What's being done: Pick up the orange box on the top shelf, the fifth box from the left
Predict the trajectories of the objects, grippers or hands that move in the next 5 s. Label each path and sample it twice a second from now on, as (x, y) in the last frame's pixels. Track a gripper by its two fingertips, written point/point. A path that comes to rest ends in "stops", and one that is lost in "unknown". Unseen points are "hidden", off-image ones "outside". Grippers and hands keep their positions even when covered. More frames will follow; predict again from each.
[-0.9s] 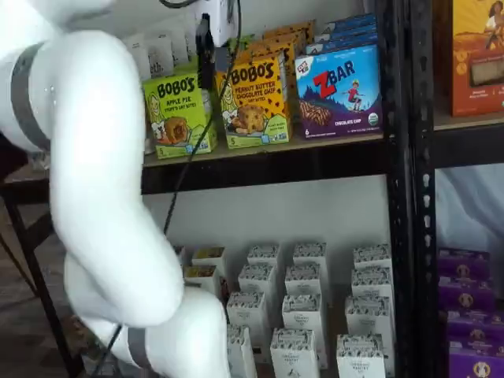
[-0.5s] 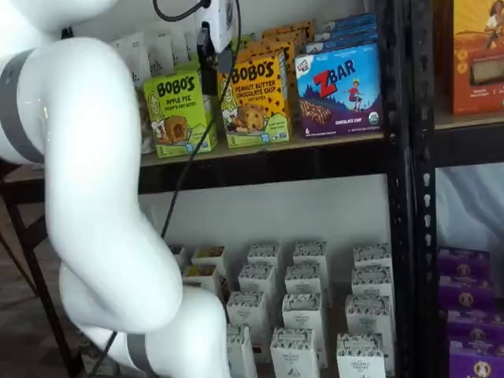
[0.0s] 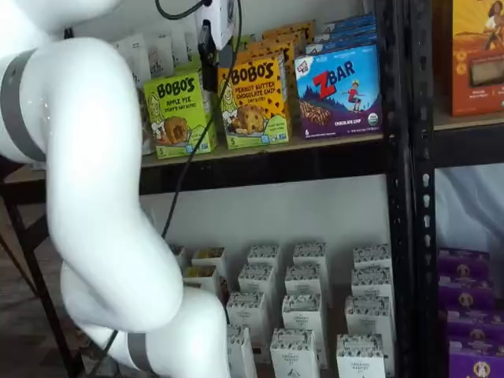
gripper: (213, 87)/(226, 66) (224, 72)/(236, 49) (242, 70)/(252, 45) (256, 77)/(265, 52) (260, 77)/(269, 56) (263, 81)/(271, 61) (263, 87)/(271, 69) (264, 89)/(270, 74) stops

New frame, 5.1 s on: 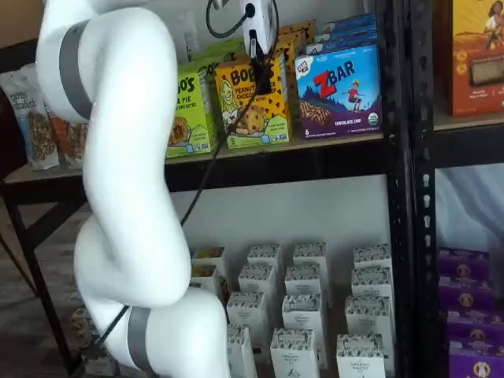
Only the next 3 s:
orange Bobo's peanut butter chocolate chip box: (254, 101) (251, 101) (250, 99) (246, 98) (238, 104) (231, 110) (224, 116)
gripper: (266, 88)/(270, 76) (264, 87)/(267, 79) (263, 84)/(266, 78) (258, 82)/(261, 76) (252, 81)/(254, 75) (244, 89)/(247, 82) (237, 99)/(240, 92)

